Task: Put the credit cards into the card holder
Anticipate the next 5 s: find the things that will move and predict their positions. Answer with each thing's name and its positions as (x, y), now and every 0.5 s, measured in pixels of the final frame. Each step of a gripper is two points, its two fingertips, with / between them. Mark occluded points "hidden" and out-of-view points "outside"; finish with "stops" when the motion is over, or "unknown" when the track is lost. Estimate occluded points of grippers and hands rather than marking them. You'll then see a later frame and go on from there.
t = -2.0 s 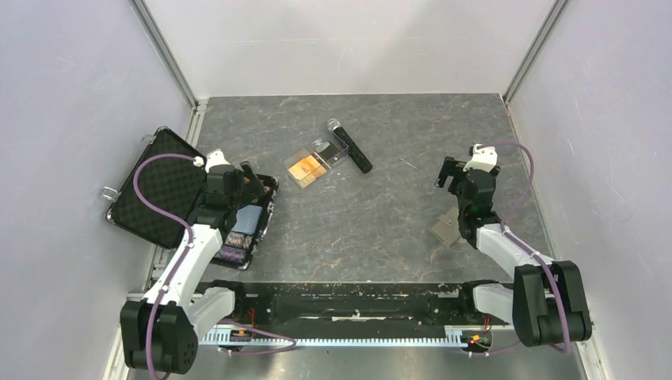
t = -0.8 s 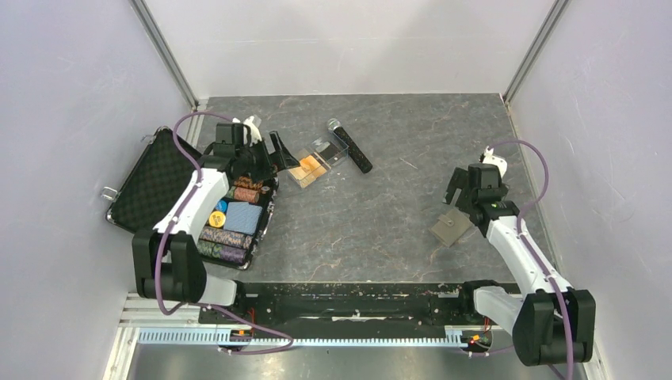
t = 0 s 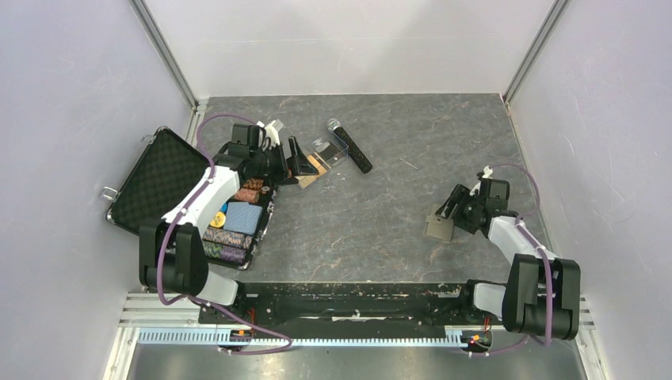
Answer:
grey card holder with blue sleeves: (440, 224) (403, 225) (399, 227) (388, 229) (376, 222) (370, 220) (366, 218) (362, 214) (354, 209) (346, 204) (346, 204)
robot's left gripper: (298, 180)/(317, 172) (303, 183)/(321, 175) (335, 206)/(353, 202) (341, 212)/(360, 208) (342, 221)/(357, 217) (339, 223)/(353, 219) (351, 217)/(358, 214) (352, 215)/(359, 213) (332, 198)/(349, 196) (332, 195)/(349, 194) (335, 201)/(345, 201)
robot's right gripper: (436, 213)/(452, 222) (393, 209)/(407, 212) (404, 220)/(417, 222) (394, 237)/(402, 240) (382, 224)/(390, 227) (376, 223)/(385, 227) (371, 220)/(376, 224) (369, 216)/(369, 216) (369, 198)/(369, 198) (353, 202)/(353, 202) (352, 204)/(352, 204)

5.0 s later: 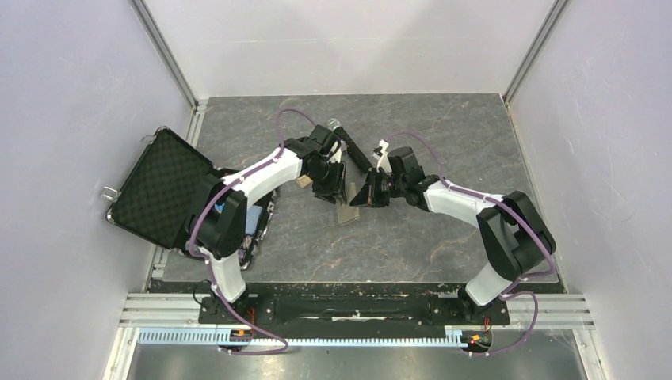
grey card holder with blue sleeves: (346, 204) (348, 204) (348, 202) (348, 195) (346, 194) (344, 188) (337, 185) (335, 193) (333, 198) (333, 198) (346, 181)
robot's left gripper: (336, 201)/(345, 201) (337, 202)/(342, 202) (321, 207)/(326, 206) (322, 203)/(332, 200) (330, 197)/(330, 197) (327, 171)/(327, 171) (322, 167)/(322, 167) (324, 174)/(324, 174) (326, 173)/(326, 173) (321, 168)/(328, 170) (311, 165)/(326, 165)
robot's right gripper: (352, 204)/(352, 204) (353, 205)/(353, 205) (354, 201)/(354, 201) (353, 197)/(353, 197) (352, 195)/(352, 195) (355, 189)/(365, 191) (363, 167)/(378, 160) (341, 183)/(351, 168) (330, 202)/(342, 184) (337, 187)/(337, 187) (354, 171)/(354, 171)

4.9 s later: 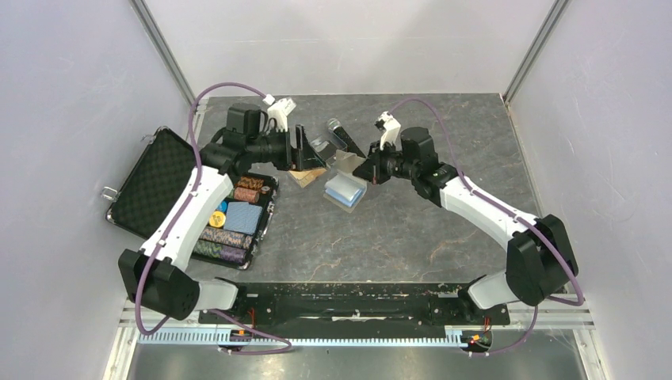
grey card holder with blue sleeves: (346, 182) (341, 180) (341, 180) (341, 180) (341, 186) (341, 190) stops
robot's left gripper: (309, 162)/(325, 163) (318, 169)/(332, 165) (320, 177)/(331, 174) (323, 181)/(330, 179) (324, 174)/(333, 172) (325, 168)/(335, 165) (319, 190)/(329, 186) (322, 195)/(332, 192) (330, 194)/(337, 191) (335, 183)/(343, 177) (335, 180)/(341, 176)
robot's right gripper: (354, 172)/(354, 172) (349, 170)/(349, 170) (350, 170)/(350, 170) (349, 169)/(349, 169) (350, 176)/(350, 176) (348, 180)/(348, 180) stops

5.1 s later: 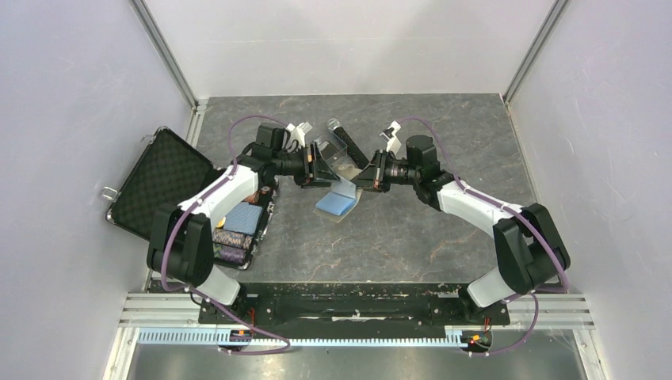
grey card holder with blue sleeves: (340, 193) (340, 192) (340, 190) (342, 189) (341, 190) (341, 191) (341, 191) (346, 171) (351, 166) (357, 168) (360, 171)
robot's right gripper: (348, 185)/(348, 185) (347, 184)/(347, 184) (348, 182)/(349, 183) (364, 174)/(375, 176) (363, 176)/(373, 173) (354, 181)/(362, 176) (350, 180)/(350, 180) (354, 162)/(354, 162) (362, 158)/(362, 158) (371, 162)/(371, 162) (374, 167)/(374, 167)

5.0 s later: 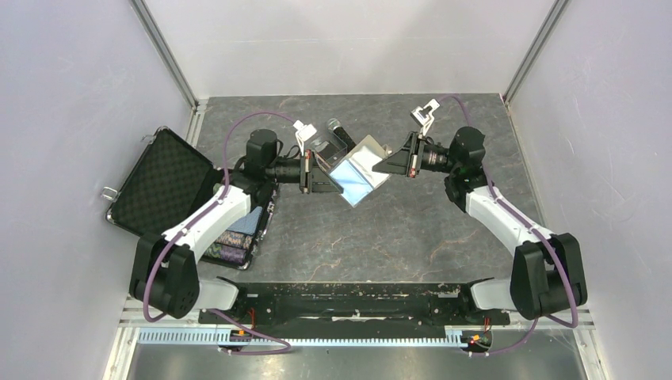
grey card holder with blue sleeves: (360, 171) (372, 189) (388, 225) (391, 226) (393, 226) stops
clear plastic card box: (316, 161) (316, 161) (316, 161) (316, 161) (316, 161) (316, 161) (316, 161) (319, 162) (334, 172) (339, 177) (337, 189)
black microphone: (350, 146) (350, 146) (350, 146) (350, 146) (350, 146) (350, 146) (350, 146) (352, 145) (367, 139) (384, 133) (400, 129)
robot's left gripper: (341, 188)/(341, 188) (329, 178)/(335, 179) (330, 181)/(338, 182) (331, 183)/(340, 184) (320, 184)/(335, 183) (290, 180)/(306, 171) (290, 179)/(301, 172) (297, 183)/(302, 180) (307, 185)/(307, 185) (308, 187)/(308, 187) (305, 187)/(312, 185)
robot's right gripper: (375, 167)/(375, 167) (387, 171)/(387, 171) (396, 224)/(396, 224) (407, 216)/(419, 224) (411, 194)/(433, 198) (387, 199)/(402, 197) (386, 209)/(394, 208) (395, 228)/(401, 227) (390, 231)/(402, 228) (387, 233)/(403, 227) (386, 235)/(408, 227)

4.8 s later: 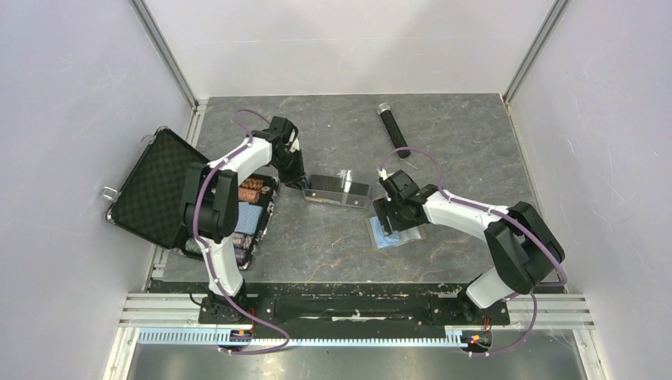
black microphone: (394, 130) (408, 127) (422, 125) (433, 124) (442, 122) (451, 122) (459, 123) (466, 123) (471, 123) (475, 124) (479, 124)
robot's left gripper: (306, 189)/(308, 188) (304, 187)/(315, 183) (300, 180)/(314, 177) (302, 176)/(317, 172) (306, 173)/(321, 170) (316, 178)/(330, 175) (313, 181)/(328, 180) (321, 188)/(337, 189) (326, 185)/(342, 186) (313, 182)/(330, 183) (320, 190)/(337, 192)
robot's right gripper: (387, 234)/(407, 227) (385, 235)/(408, 228) (384, 236)/(408, 227) (375, 233)/(399, 223) (361, 215)/(385, 206) (356, 198)/(378, 196) (354, 193)/(370, 192) (356, 194)/(372, 194) stops

